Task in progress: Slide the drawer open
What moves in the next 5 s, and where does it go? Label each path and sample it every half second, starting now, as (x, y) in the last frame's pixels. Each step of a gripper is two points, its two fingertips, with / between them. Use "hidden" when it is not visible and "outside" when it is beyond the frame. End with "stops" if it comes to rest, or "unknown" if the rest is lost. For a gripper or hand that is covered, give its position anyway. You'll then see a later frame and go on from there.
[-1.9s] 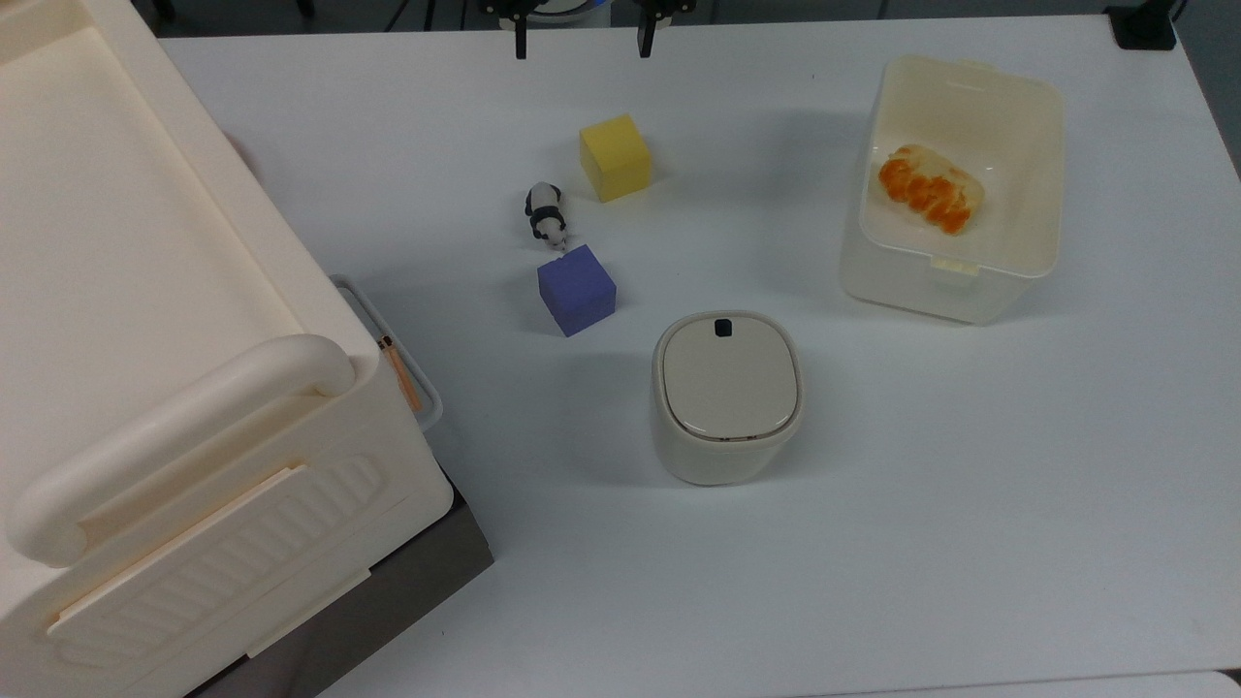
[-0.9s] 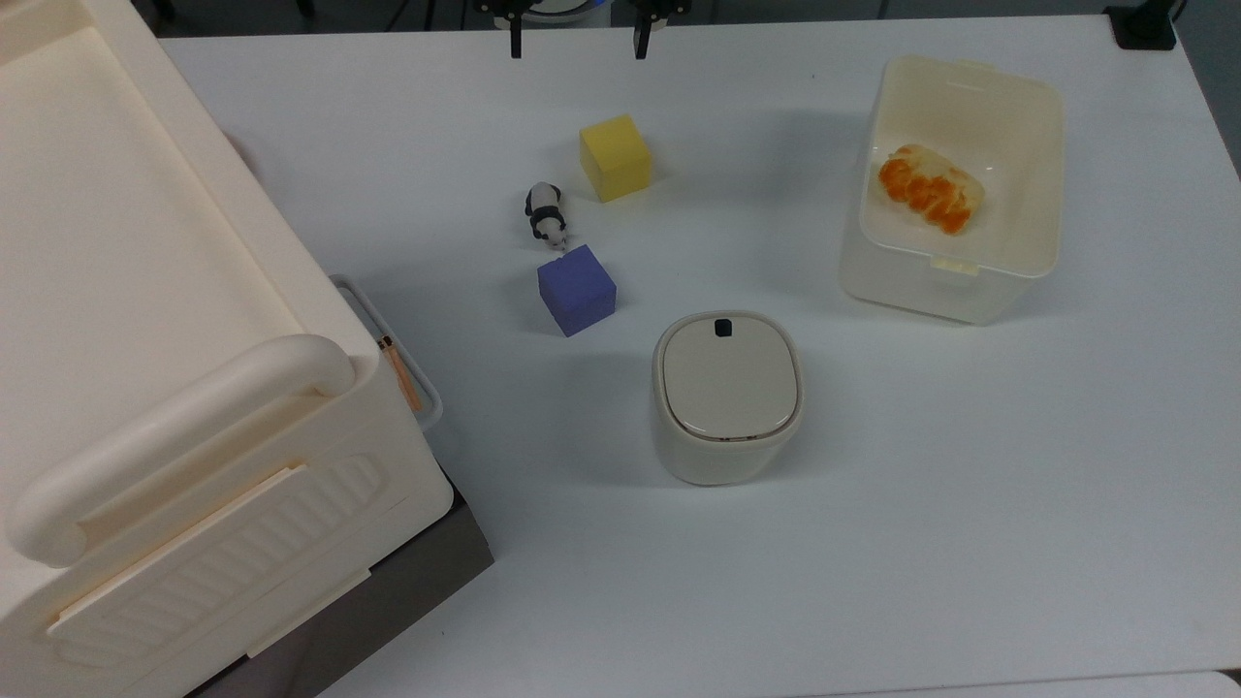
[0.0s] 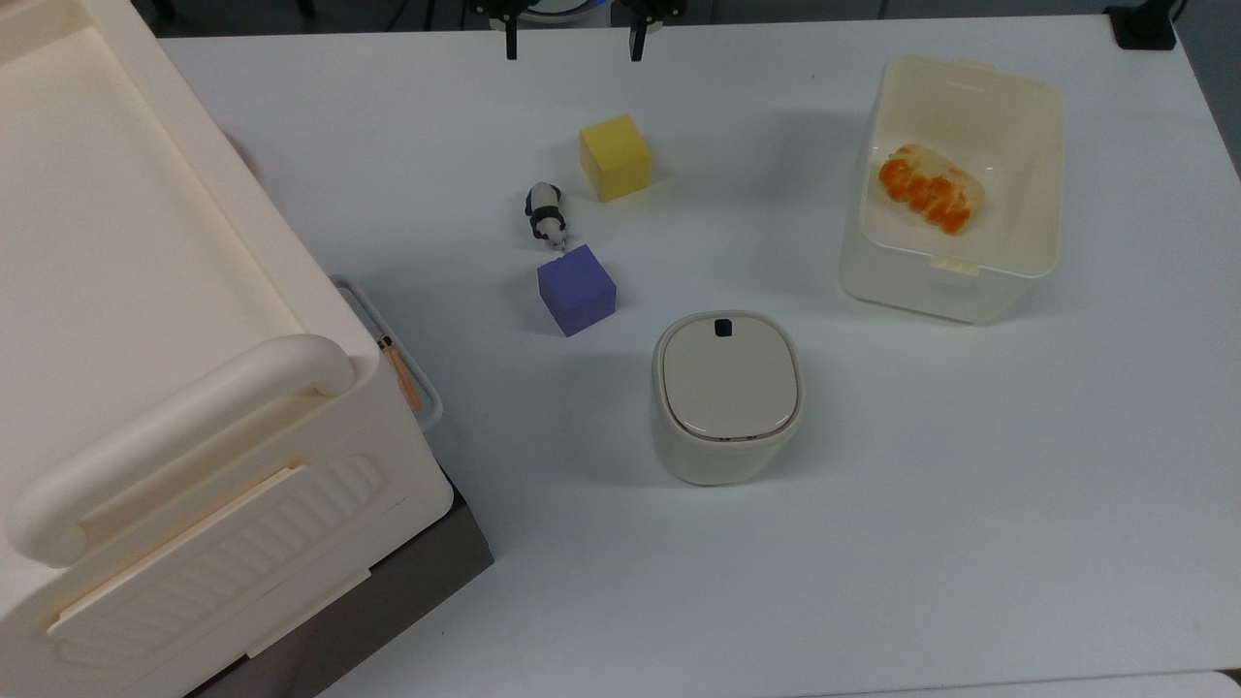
gripper: (517, 51)/(629, 54) (524, 51)/(635, 54) (529, 52)/(640, 53) (524, 69)/(631, 71) (515, 118)/(614, 120) (489, 147)/(578, 158) (459, 188)/(532, 214) (398, 206)/(472, 231) (356, 237)/(421, 258) (330, 278)/(384, 287) (318, 279)/(370, 290)

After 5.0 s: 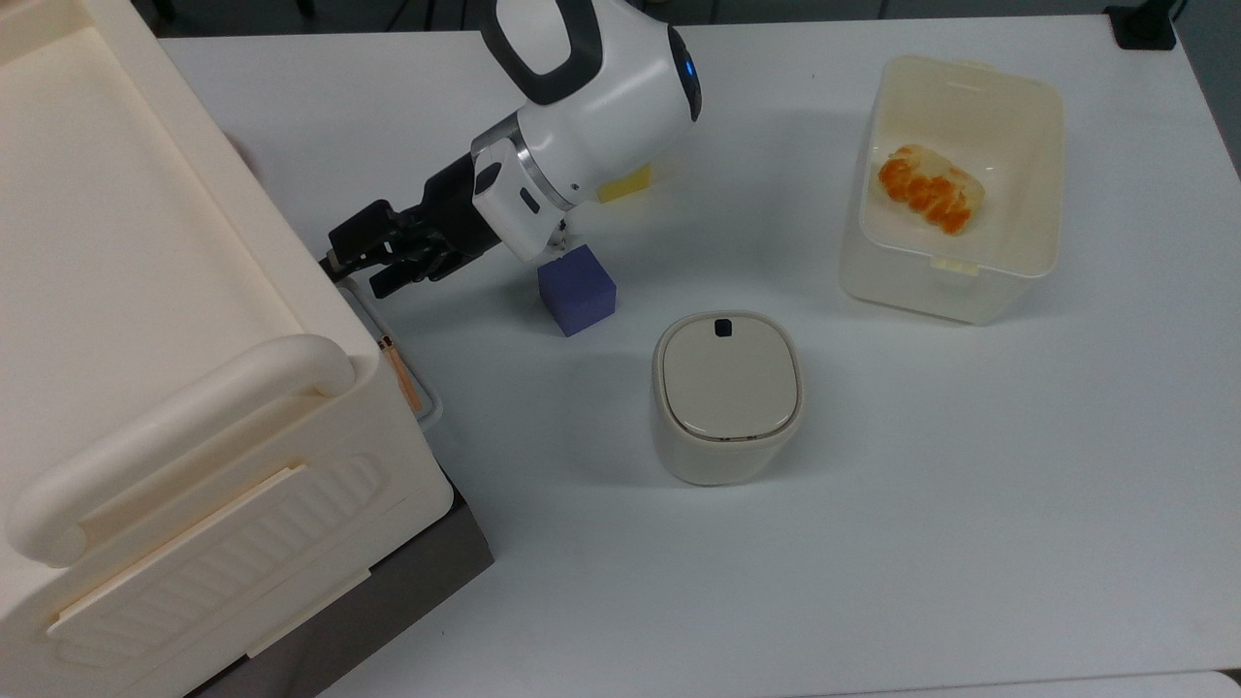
gripper: (318, 279)/(371, 289) (319, 283)/(360, 291) (333, 288)/(361, 294) (348, 291)/(366, 295) (347, 291)/(364, 295) (332, 289)/(351, 293) (339, 291)/(351, 294) (339, 291)/(351, 294) (341, 291)/(353, 294) (343, 291)/(355, 293) (358, 290)/(369, 292)

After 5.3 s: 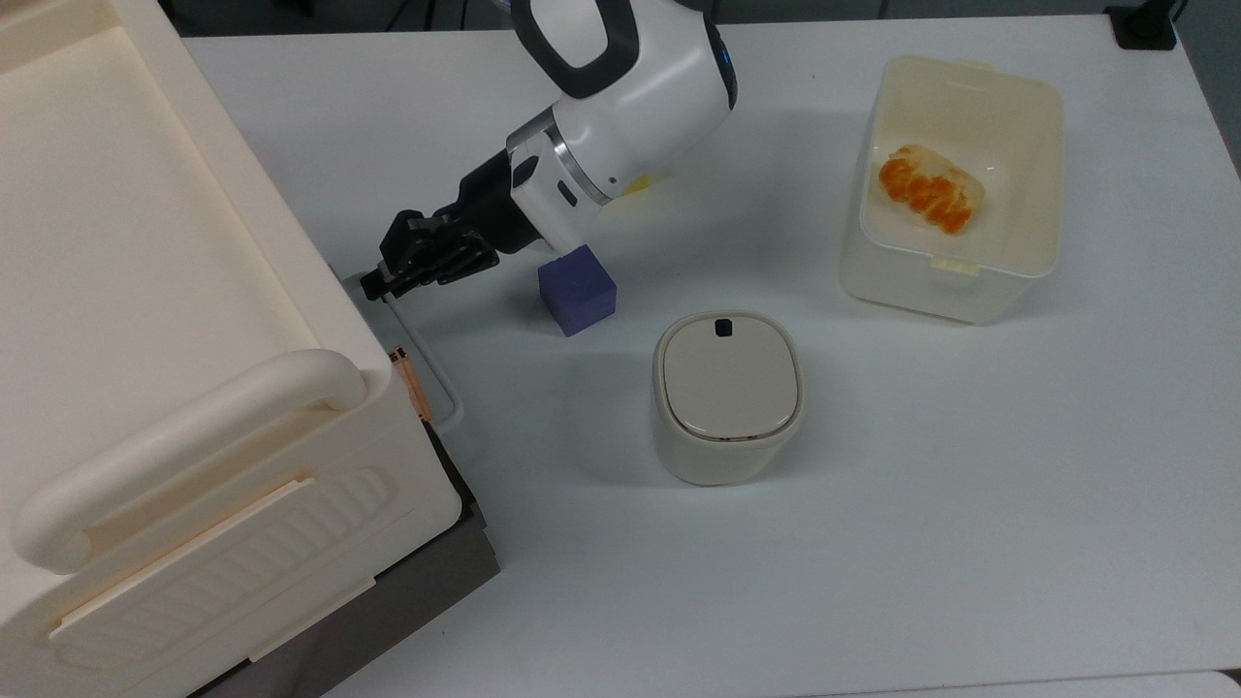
wooden drawer with white handle: (306, 405) (313, 404) (325, 401) (346, 397) (371, 390) (407, 378) (426, 373) stops
large cream plastic case: (176, 364) (177, 365) (181, 367) (187, 370) (192, 373) stops
dark wooden cabinet: (246, 467) (247, 468) (251, 470) (256, 473) (260, 476) stops
gripper: (368, 291)/(379, 294) (374, 290)/(385, 292) (389, 287)/(400, 290) (412, 283)/(422, 286) (443, 279)/(453, 282) (480, 272)/(490, 275) (506, 267)/(516, 270) (517, 259)/(546, 269) (576, 215)/(627, 230) (645, 67)/(725, 82) (576, 38)/(678, 47)

